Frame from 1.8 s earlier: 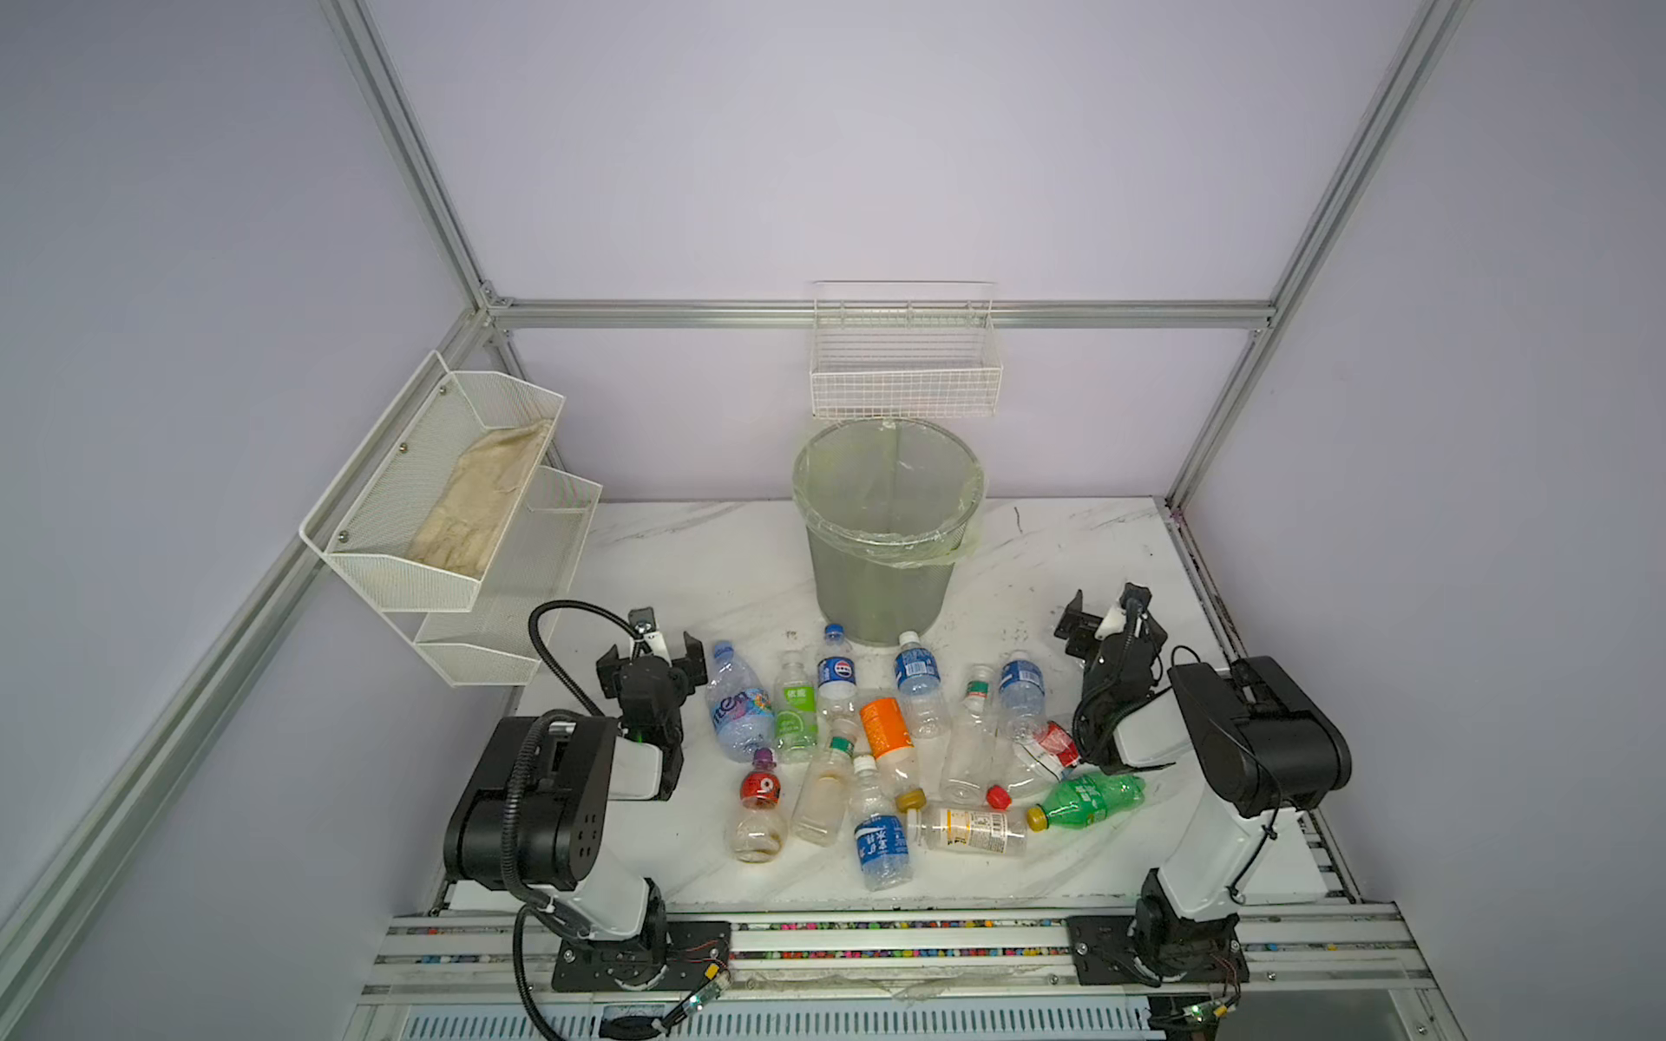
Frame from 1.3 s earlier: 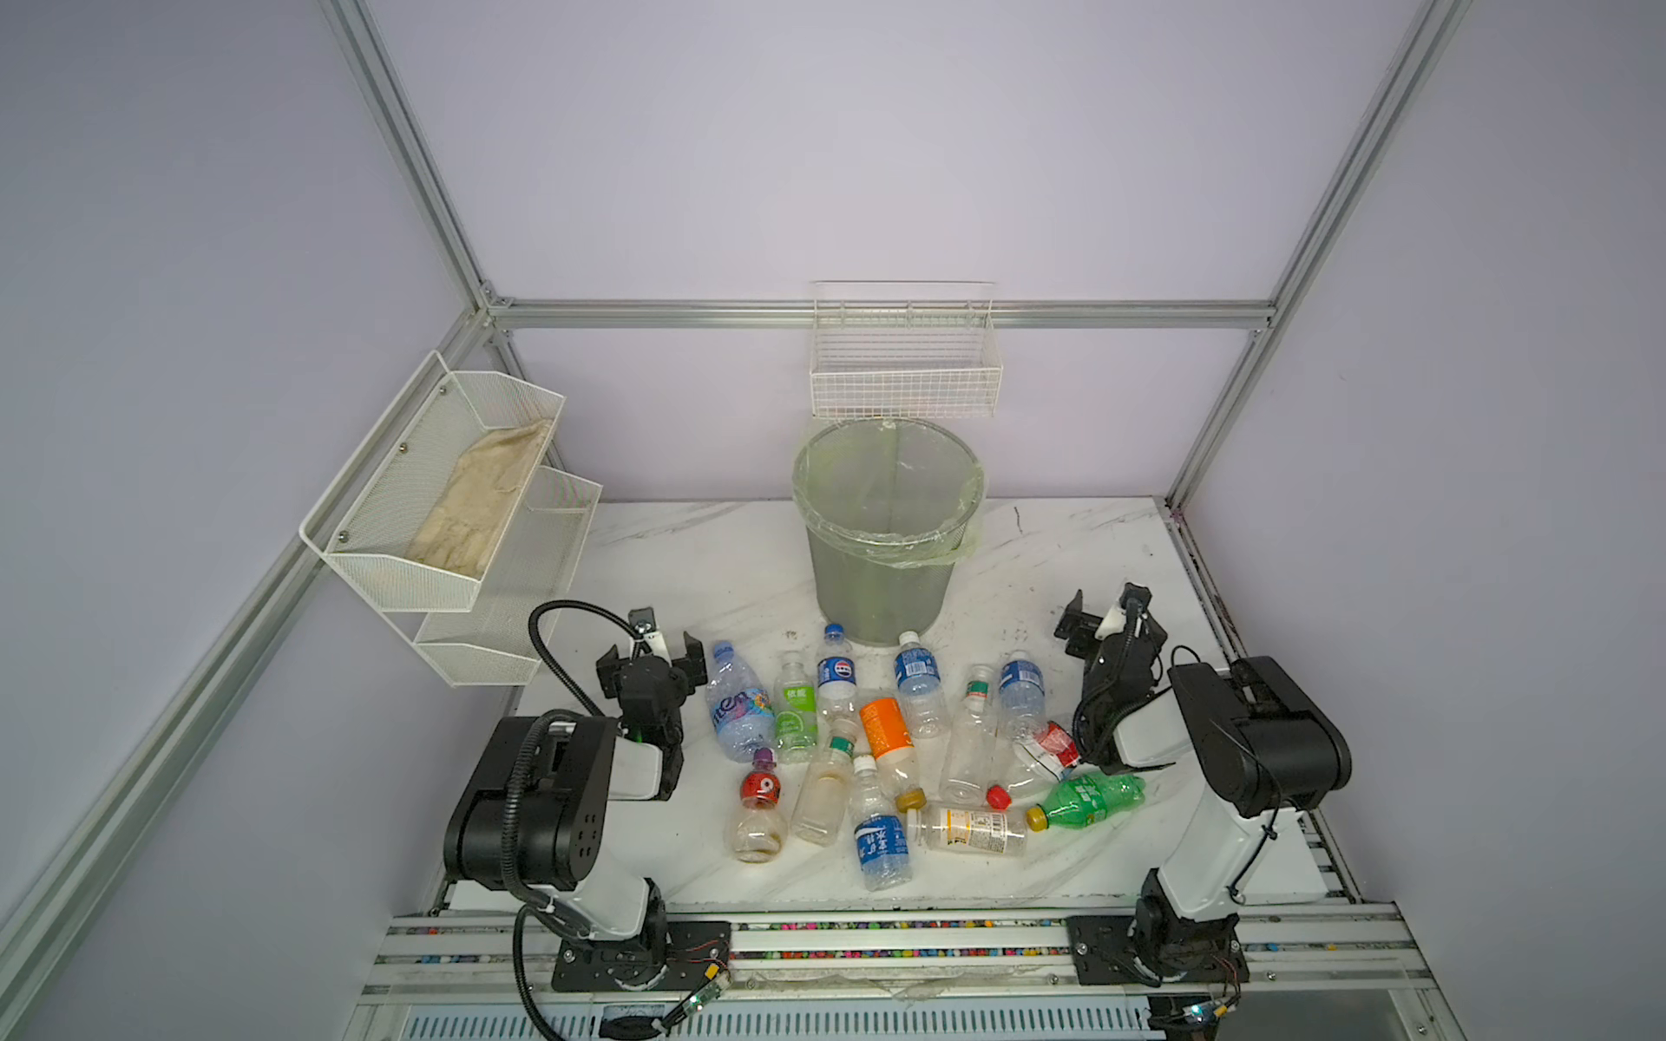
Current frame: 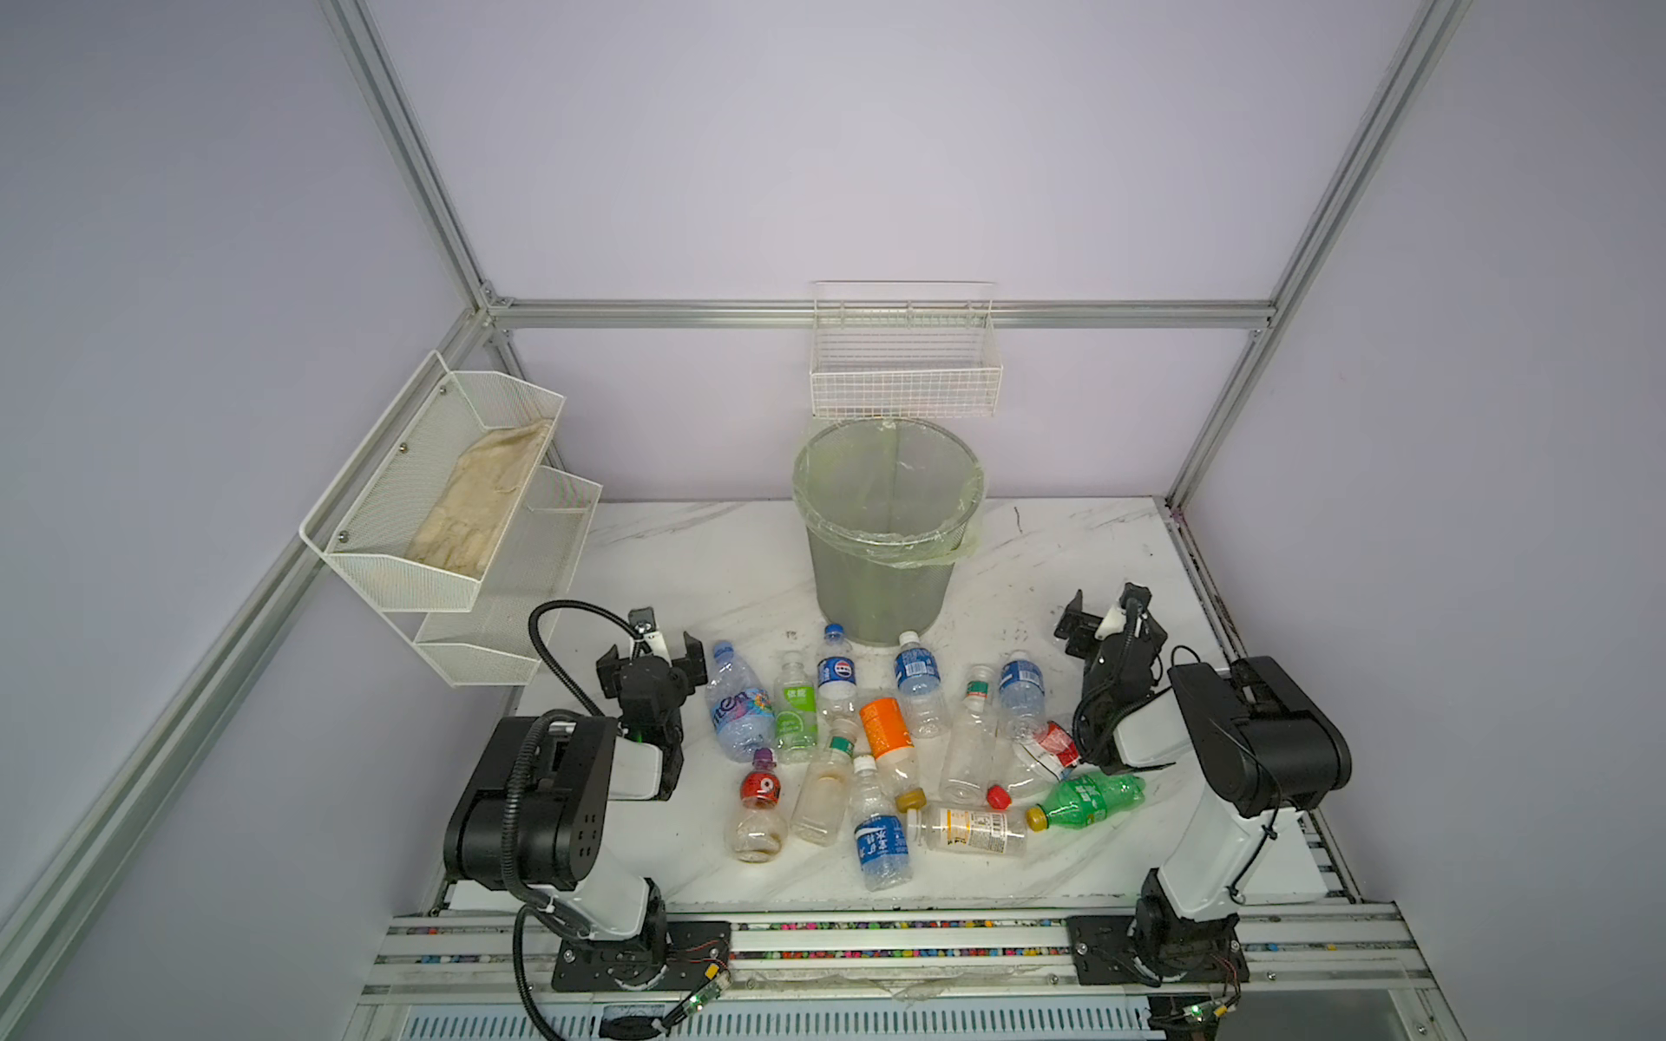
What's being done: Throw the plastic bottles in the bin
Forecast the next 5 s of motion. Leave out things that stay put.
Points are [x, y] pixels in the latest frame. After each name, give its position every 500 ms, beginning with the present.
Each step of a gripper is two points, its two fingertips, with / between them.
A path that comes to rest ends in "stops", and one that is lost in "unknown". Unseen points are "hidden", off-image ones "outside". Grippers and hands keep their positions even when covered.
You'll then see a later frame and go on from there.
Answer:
robot's left gripper: [618, 646]/[684, 635] [618, 646]/[684, 635] [618, 646]/[684, 635] [618, 646]/[684, 635] [618, 646]/[684, 635] [618, 646]/[684, 635] [618, 646]/[684, 635] [619, 647]/[684, 636] [608, 628]/[677, 615] [603, 604]/[682, 588] [682, 679]/[752, 664]
robot's right gripper: [1078, 593]/[1141, 609] [1078, 593]/[1141, 609] [1078, 593]/[1141, 609] [1078, 593]/[1141, 609] [1078, 593]/[1141, 609] [1078, 593]/[1141, 609] [1078, 593]/[1141, 609] [1078, 593]/[1141, 609] [1099, 541]/[1170, 556] [1081, 518]/[1127, 549] [1066, 564]/[1118, 596]

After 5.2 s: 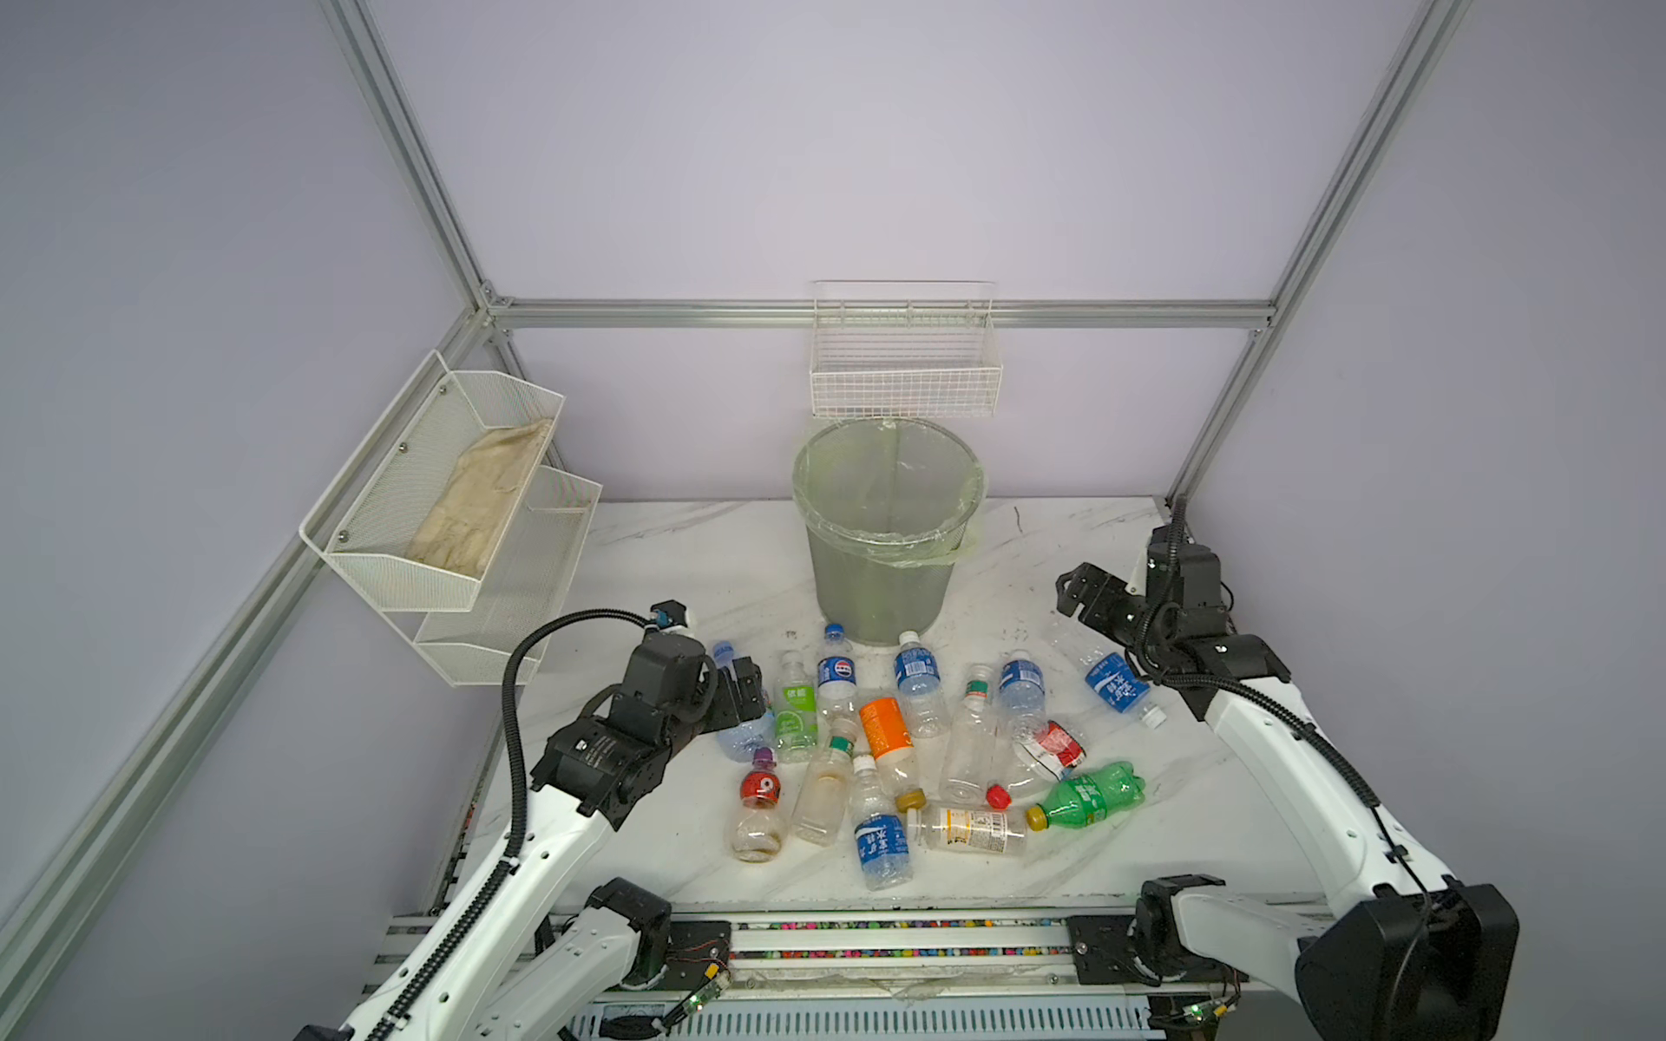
clear bottle with blue label and white cap: [1101, 666] [1101, 666] [1102, 668] [1106, 673] [1088, 668] [1089, 656] [1100, 591] [1140, 493] [1125, 450] [1039, 406] [932, 385]
robot's right gripper: [1059, 580]/[1113, 610] [1078, 598]/[1143, 622] [1075, 625]/[1142, 642] [1067, 648]/[1132, 659] [1057, 649]/[1111, 656] [1066, 646]/[1104, 651] [1071, 571]/[1108, 580] [1120, 466]/[1144, 465] [1100, 429]/[1117, 433] [1011, 383]/[1031, 385] [900, 366]/[928, 370]

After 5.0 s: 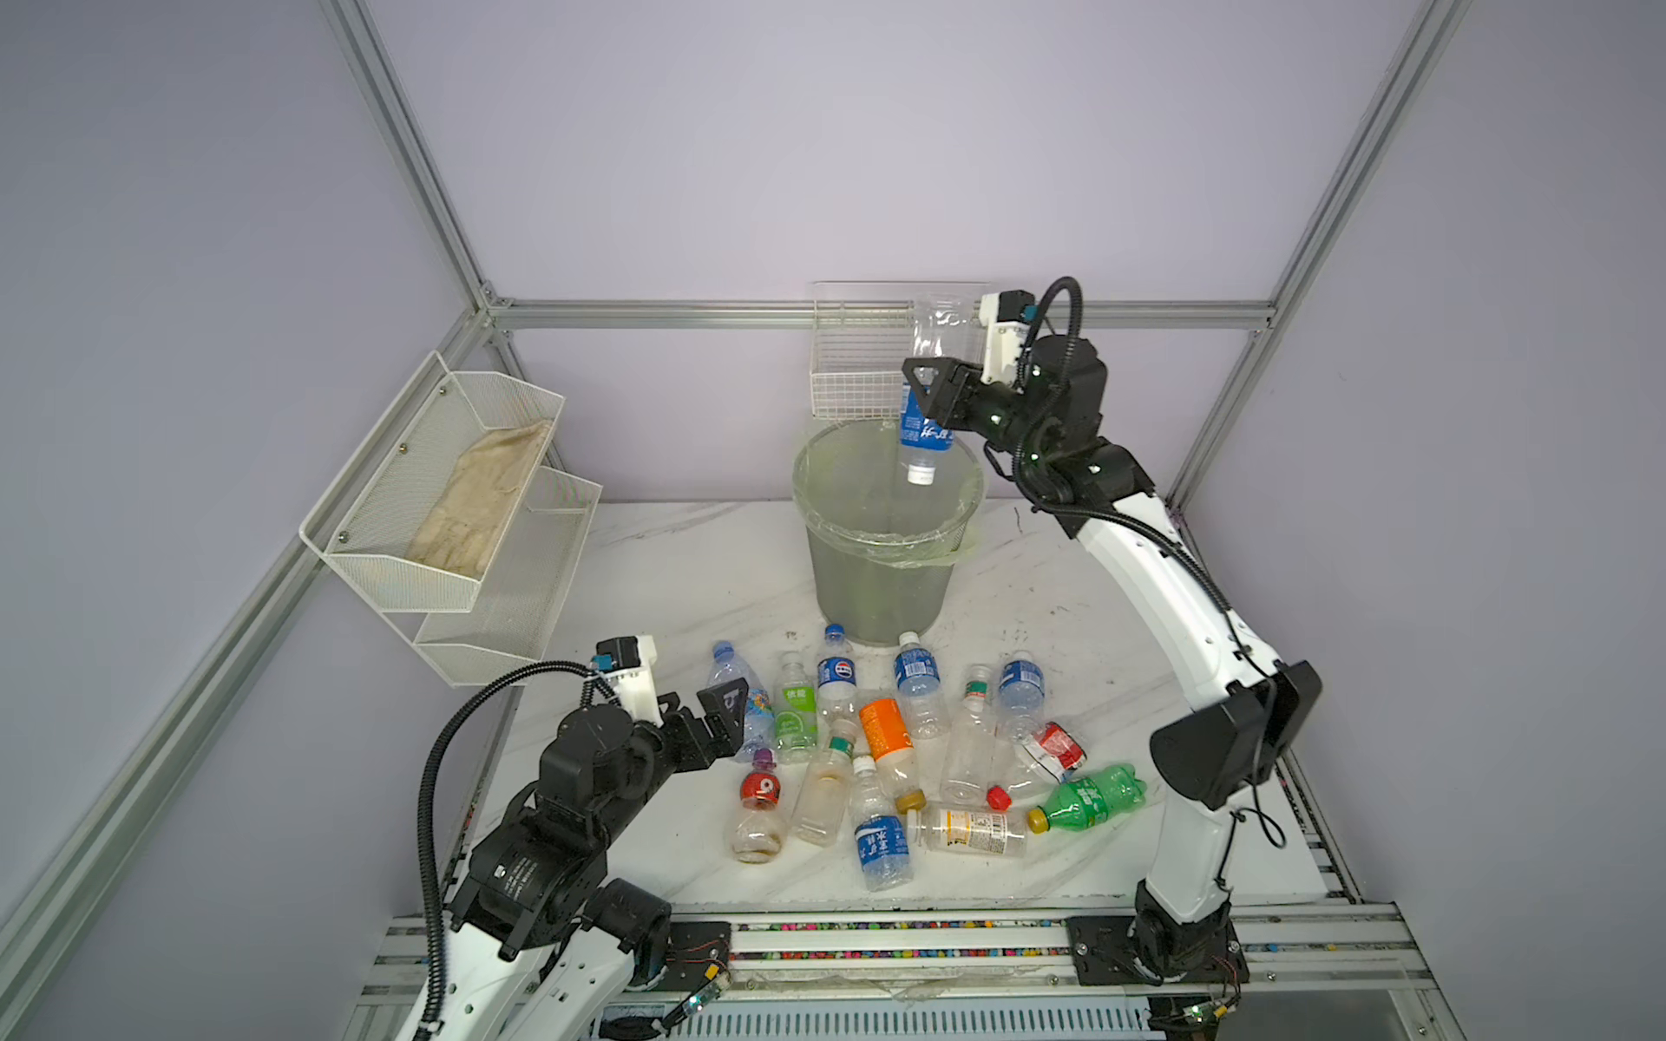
wide bluish bottle with blue cap: [739, 705] [739, 705] [739, 705] [739, 705] [739, 705] [736, 705] [728, 705] [718, 705] [714, 701] [707, 683] [668, 610]
robot's left gripper: [682, 695]/[747, 683] [677, 703]/[742, 689] [679, 707]/[745, 693] [702, 719]/[768, 703] [701, 718]/[766, 693] [688, 731]/[749, 700] [691, 727]/[749, 695] [693, 736]/[750, 706] [700, 724]/[739, 704] [697, 710]/[732, 693] [682, 619]/[717, 605]
robot's right gripper: [900, 366]/[928, 370] [875, 397]/[941, 400] [903, 408]/[970, 410] [1026, 464]/[1088, 472] [990, 563]/[1042, 564] [977, 579]/[1029, 577] [985, 586]/[1037, 582] [982, 598]/[1033, 595] stops

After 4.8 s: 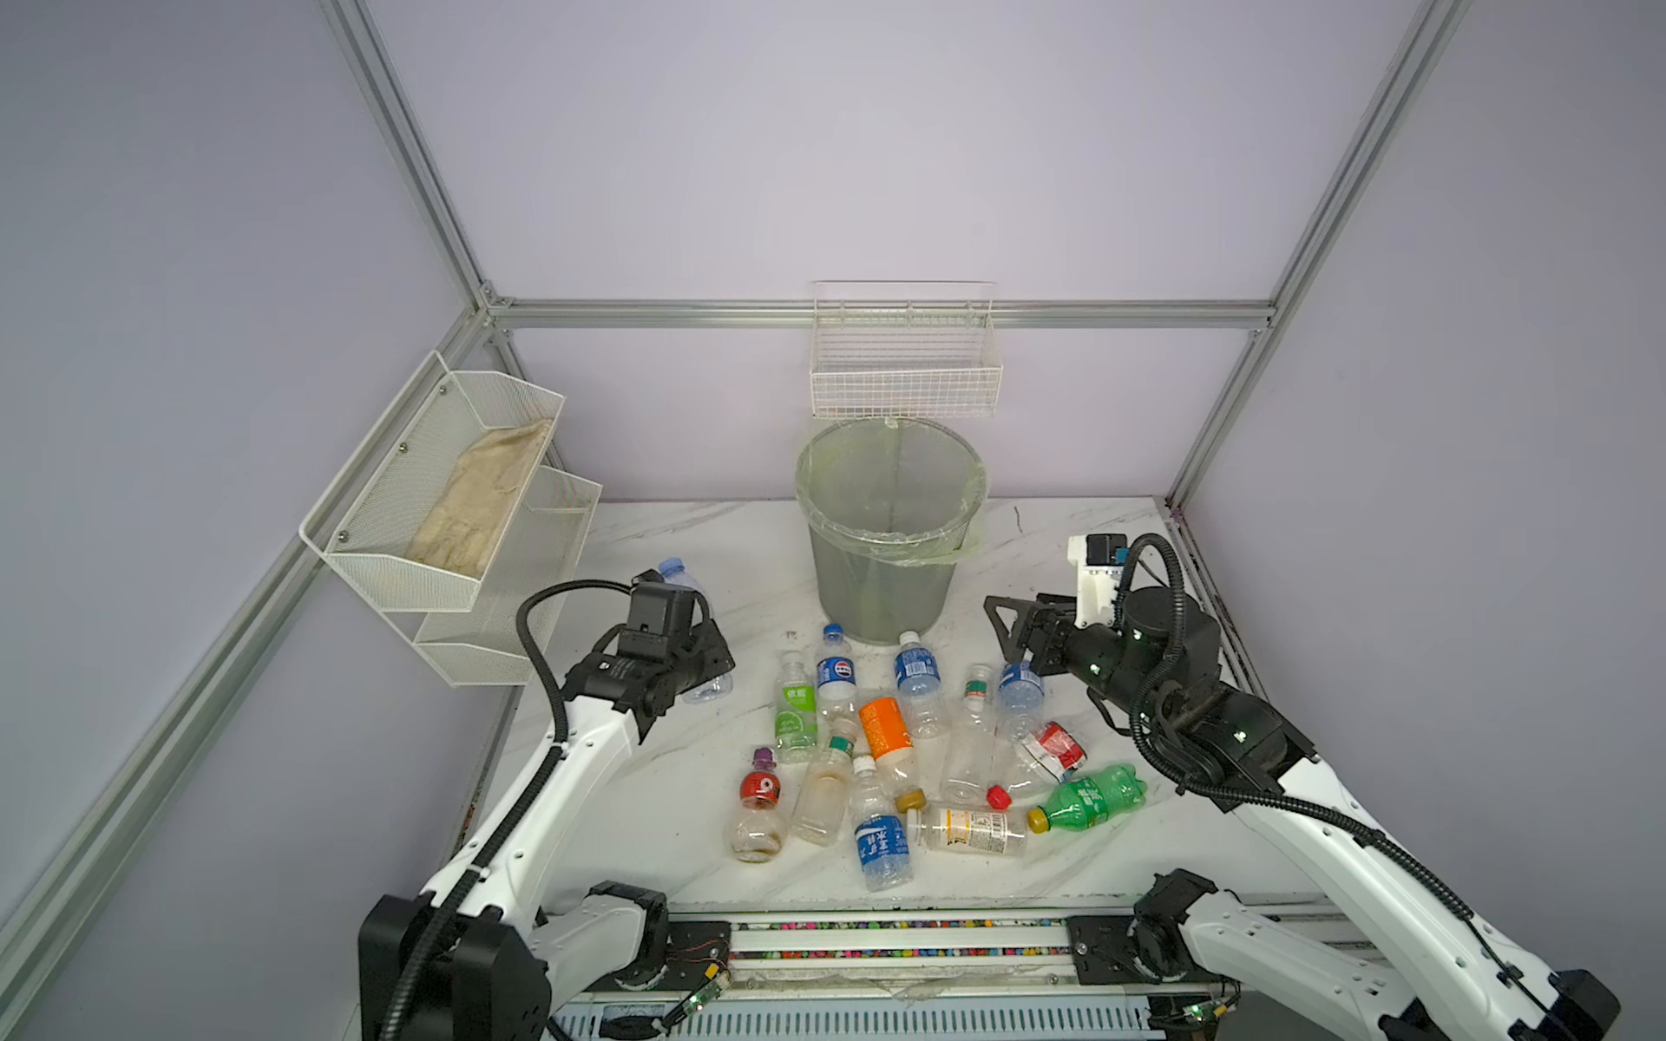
wide bluish bottle with blue cap: [692, 632] [632, 577] [619, 532] [695, 481] [812, 408] hidden hidden hidden hidden hidden hidden
robot's left gripper: [688, 660]/[723, 643] [633, 566]/[670, 563] [640, 546]/[675, 549] [696, 508]/[727, 511] [813, 428]/[841, 431] [852, 453]/[918, 462] [805, 386]/[886, 400] [772, 409]/[856, 425] [737, 472]/[820, 486] [711, 557]/[790, 563] [700, 611]/[776, 611]
robot's right gripper: [987, 601]/[1036, 599] [987, 603]/[1035, 601] [987, 603]/[1035, 601] [984, 604]/[1032, 602] [989, 603]/[1036, 602] [1002, 612]/[1050, 609] [992, 614]/[1040, 612] [974, 621]/[1023, 623] [959, 639]/[1005, 643] [957, 666]/[1006, 678] [932, 713]/[984, 725]

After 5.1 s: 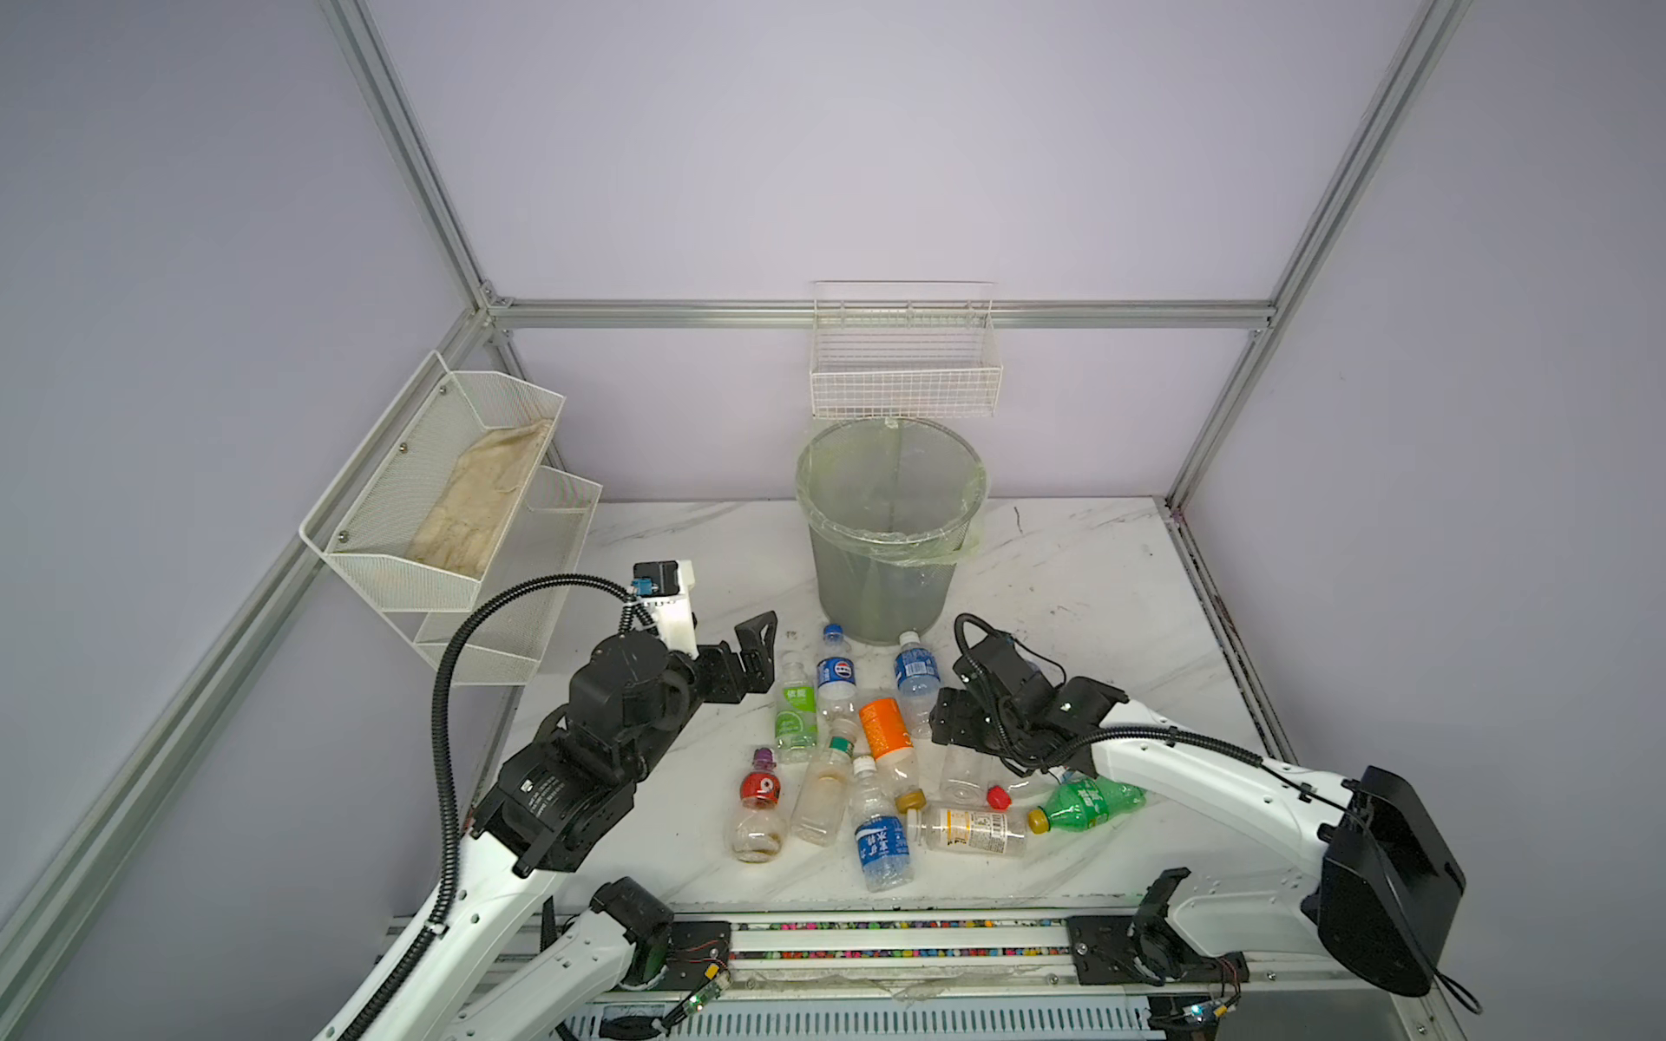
clear square bottle with green neck band: [968, 739] [963, 742] [964, 743] [965, 740] [971, 725] [998, 668] [1125, 590] [1067, 504] [981, 461] hidden hidden
robot's left gripper: [698, 616]/[774, 616] [688, 646]/[762, 642] [672, 660]/[746, 654] [669, 666]/[743, 659] [664, 667]/[738, 659] [663, 668]/[737, 659] [663, 675]/[737, 666] [664, 676]/[738, 667] [669, 679]/[742, 672] [664, 686]/[736, 678] [678, 687]/[750, 679]
robot's right gripper: [932, 717]/[986, 730] [933, 735]/[992, 748] [928, 740]/[985, 751] [938, 730]/[978, 741] [944, 719]/[978, 730] [973, 662]/[1005, 676] [1120, 580]/[1148, 600] [1129, 502]/[1163, 519] [923, 450]/[962, 455] [873, 469]/[945, 471] [910, 450]/[985, 456]

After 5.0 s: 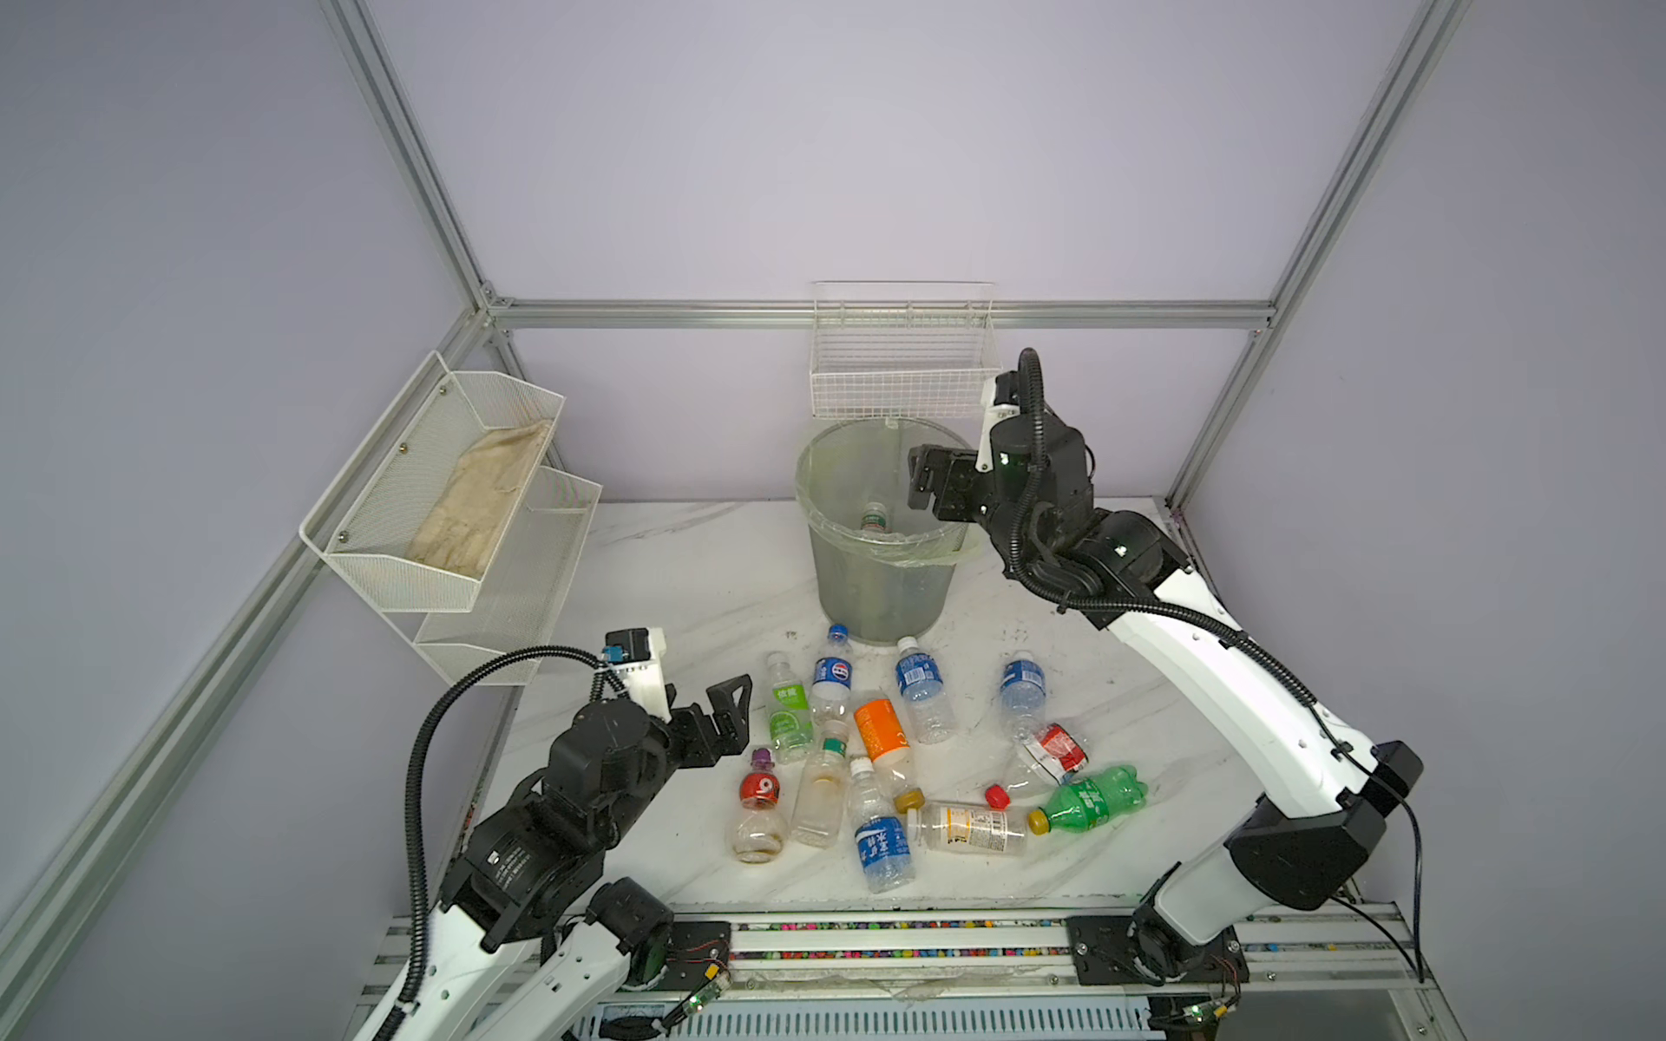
clear bottle with lime green label: [789, 705] [789, 705] [789, 705] [789, 705] [789, 705] [788, 705] [787, 705] [781, 697] [753, 653] [726, 609] [565, 617]
robot's left gripper: [680, 687]/[751, 680] [712, 700]/[780, 691] [721, 709]/[789, 700] [733, 707]/[800, 698] [746, 704]/[810, 695] [751, 716]/[811, 708] [757, 723]/[814, 716] [765, 733]/[810, 728] [770, 709]/[804, 705] [721, 638]/[758, 633] [599, 627]/[635, 623]
robot's right gripper: [909, 454]/[984, 460] [929, 468]/[1004, 474] [931, 492]/[1005, 497] [966, 519]/[1041, 527] [1020, 554]/[1095, 570] [1033, 569]/[1106, 588] [1033, 576]/[1105, 594] stops

